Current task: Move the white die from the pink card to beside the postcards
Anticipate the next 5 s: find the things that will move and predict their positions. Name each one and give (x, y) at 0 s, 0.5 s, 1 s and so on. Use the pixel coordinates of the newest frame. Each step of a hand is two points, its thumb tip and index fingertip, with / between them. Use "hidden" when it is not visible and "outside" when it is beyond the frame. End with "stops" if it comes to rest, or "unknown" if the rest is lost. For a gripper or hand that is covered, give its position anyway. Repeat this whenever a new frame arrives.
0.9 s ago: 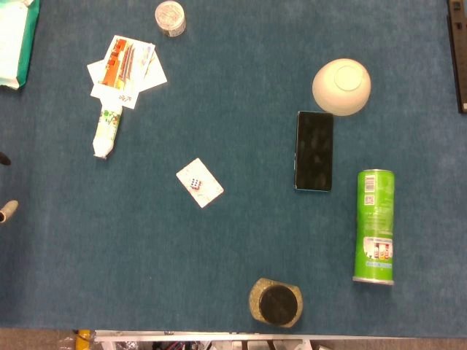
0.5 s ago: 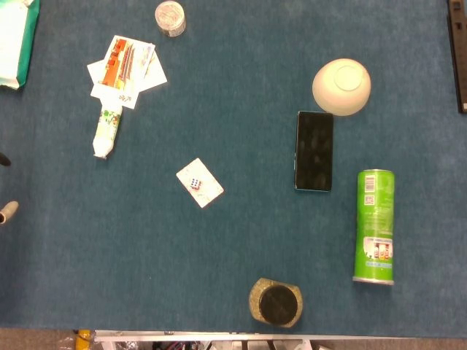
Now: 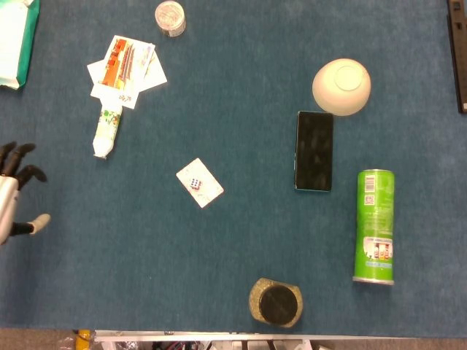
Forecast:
five-fingered robot hand: (48, 217)/(45, 180) (101, 212)/(107, 178) (134, 210)/(144, 179) (160, 203)/(171, 176) (172, 197)/(183, 173) (178, 195)/(187, 171) (187, 194)/(194, 172) (193, 193)/(199, 172) (194, 192)/(197, 174) (194, 188)/(196, 174) (193, 187)/(195, 174)

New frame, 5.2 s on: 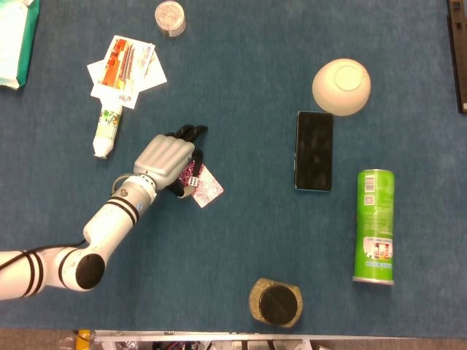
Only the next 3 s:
white die: (193, 182) (181, 172) (143, 150) (111, 157) (151, 129) (152, 105) (152, 100)
five-fingered robot hand: (193, 188)/(195, 175) (180, 179)/(182, 166) (142, 158)/(144, 143) (98, 169)/(96, 145) (81, 162)/(78, 108) (60, 172)/(58, 131) (38, 184)/(38, 155)

